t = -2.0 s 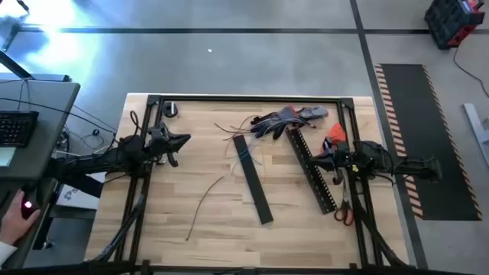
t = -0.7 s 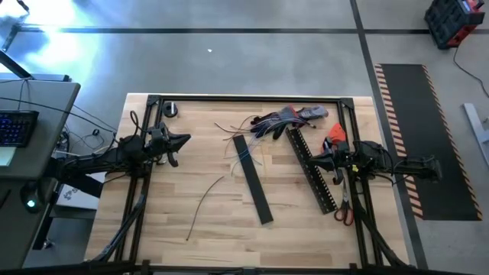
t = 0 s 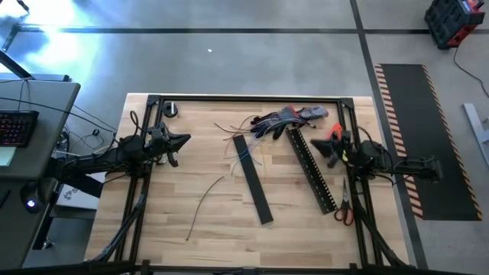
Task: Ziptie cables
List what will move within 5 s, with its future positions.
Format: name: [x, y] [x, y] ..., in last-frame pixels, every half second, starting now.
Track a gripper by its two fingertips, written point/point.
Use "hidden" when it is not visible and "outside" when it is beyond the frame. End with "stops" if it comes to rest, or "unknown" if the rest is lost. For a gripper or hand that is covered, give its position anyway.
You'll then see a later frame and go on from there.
black slotted cable duct: [311, 170] [311, 170] [311, 170] [311, 170] [312, 171] [300, 167] [271, 157] [247, 151] [222, 145] [216, 115] [205, 141]
flat black duct cover: [253, 180] [253, 180] [253, 180] [253, 180] [253, 180] [253, 180] [250, 180] [244, 180] [238, 180] stops
robot's left gripper: [190, 136]/[190, 136] [190, 136]/[190, 136] [190, 136]/[190, 136] [190, 136]/[190, 136] [190, 136]/[190, 136] [190, 136]/[190, 136] [190, 136]/[190, 136] [191, 138]/[191, 138] [189, 140]/[189, 140] [166, 140]/[166, 140] [154, 136]/[154, 136]
robot's right gripper: [310, 141]/[310, 141] [304, 139]/[306, 137] [302, 139]/[307, 137] [304, 148]/[309, 144] [306, 154]/[308, 152] [291, 149]/[291, 149] [246, 155]/[246, 155] [213, 172]/[213, 172] [216, 132]/[216, 132] [205, 108]/[205, 108] [194, 145]/[194, 145]

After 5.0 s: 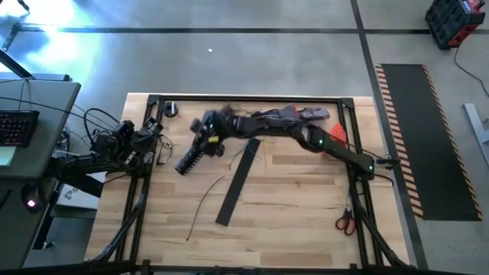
black slotted cable duct: [205, 141] [200, 143] [191, 141] [193, 142] [194, 143] [193, 143] stops
robot's left gripper: [154, 136]/[154, 136] [161, 137]/[161, 137] [165, 138]/[165, 138] [165, 138]/[165, 138] [166, 139]/[166, 139] [166, 139]/[166, 139] [167, 139]/[167, 139] [168, 139]/[168, 139] [169, 140]/[169, 140] [173, 141]/[173, 141] [173, 141]/[173, 141]
robot's right gripper: [194, 145]/[194, 145] [191, 156]/[191, 156] [182, 149]/[178, 143] [192, 159]/[183, 150] [190, 155]/[182, 143] [190, 146]/[185, 132] [246, 135]/[243, 124] [249, 157]/[246, 148] [246, 180]/[242, 171] [243, 186]/[236, 178] [241, 186]/[233, 177]

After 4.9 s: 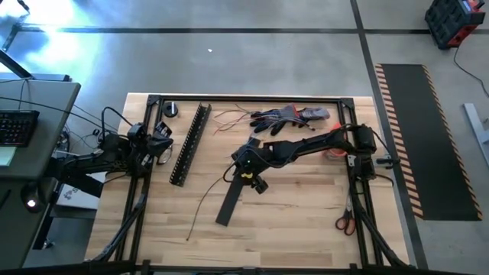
flat black duct cover: [238, 181] [238, 180] [238, 180] [237, 180] [237, 180] [237, 181] [237, 186] [237, 191] [238, 192] [239, 190] [246, 184]
black zip tie: [201, 205] [201, 205] [201, 205] [201, 205] [201, 205] [199, 204] [194, 202] [192, 200] stops
robot's left gripper: [173, 141]/[173, 141] [175, 142]/[175, 142] [176, 142]/[176, 142] [178, 143]/[178, 143] [179, 143]/[179, 143] [179, 144]/[179, 144] [180, 144]/[180, 144] stops
robot's right gripper: [240, 185]/[234, 176] [242, 186]/[232, 174] [237, 184]/[229, 170] [245, 187]/[234, 175] [244, 189]/[234, 177] [245, 190]/[238, 181] [239, 194]/[233, 186] [233, 190]/[230, 187] [243, 198]/[231, 185] [246, 198]/[241, 186] [242, 194]/[240, 184]

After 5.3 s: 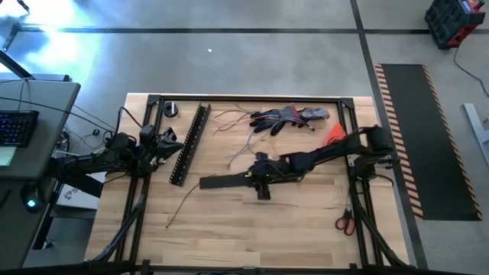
flat black duct cover: [250, 180] [295, 183] [319, 188] stops
bundle of coloured wires: [260, 130] [260, 130] [260, 130] [260, 130] [260, 130] [260, 130] [260, 130] [260, 130] [259, 129] [259, 129] [256, 142]
robot's left gripper: [183, 146]/[183, 146] [184, 147]/[184, 147] [184, 147]/[184, 147] [184, 147]/[184, 147] [185, 140]/[185, 140] [190, 137]/[190, 137] [217, 146]/[217, 146] [232, 171]/[232, 171] [233, 179]/[233, 179] [232, 177]/[232, 177] [221, 165]/[221, 165]
robot's right gripper: [249, 186]/[248, 176] [289, 185]/[295, 177] [314, 186]/[323, 184] [313, 187]/[326, 178] [276, 186]/[280, 172] [265, 191]/[267, 176] [284, 145]/[292, 134] [304, 132]/[313, 123] [305, 131]/[309, 128] [298, 119]/[298, 118] [271, 136]/[271, 136]

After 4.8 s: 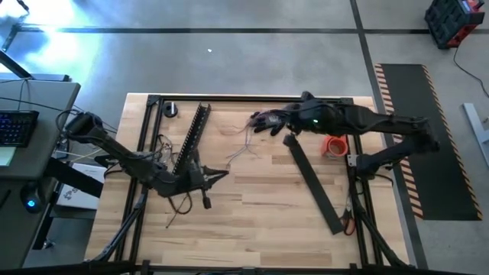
bundle of coloured wires: [257, 127] [254, 166] [251, 162] [252, 160] [254, 164] [252, 173] [242, 178] [228, 188] [227, 193] [243, 196] [241, 196]
robot's left gripper: [228, 172]/[228, 172] [221, 168]/[223, 175] [247, 152]/[254, 170] [244, 137]/[254, 146] [241, 150]/[246, 155] [237, 171]/[239, 173] [227, 184]/[227, 184] [207, 197]/[207, 197] [206, 193]/[206, 193] [224, 195]/[224, 197] [201, 200]/[201, 206]
robot's right gripper: [278, 118]/[279, 117] [265, 151]/[265, 151] [263, 145]/[263, 145] [263, 147]/[263, 146] [274, 154]/[274, 154] [283, 161]/[284, 161] [280, 164]/[280, 164] [263, 182]/[263, 182] [267, 187]/[267, 187] [297, 188]/[297, 188] [292, 192]/[292, 191]

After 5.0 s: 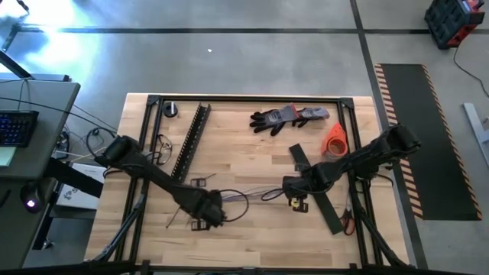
black zip tie: [187, 197] [187, 197] [187, 197] [186, 197] [194, 185] [224, 171] [249, 176] [246, 170] [247, 179] [250, 183] [260, 197]
robot's left gripper: [201, 200]/[201, 206] [176, 204]/[178, 211] [167, 220]/[170, 226] [167, 230]/[167, 230] [196, 226]/[196, 226] [230, 213]/[230, 213] [251, 208]/[251, 208] [250, 208]/[250, 208] [249, 210]/[249, 210] [249, 213]/[249, 214] [238, 215]/[238, 221]
robot's right gripper: [292, 192]/[292, 191] [294, 192]/[294, 180] [283, 192]/[283, 176] [285, 197]/[285, 181] [274, 207]/[272, 189] [256, 225]/[251, 208] [263, 223]/[258, 207] [253, 202]/[249, 195] [246, 201]/[245, 199] [244, 200]/[244, 200] [259, 200]/[259, 200]

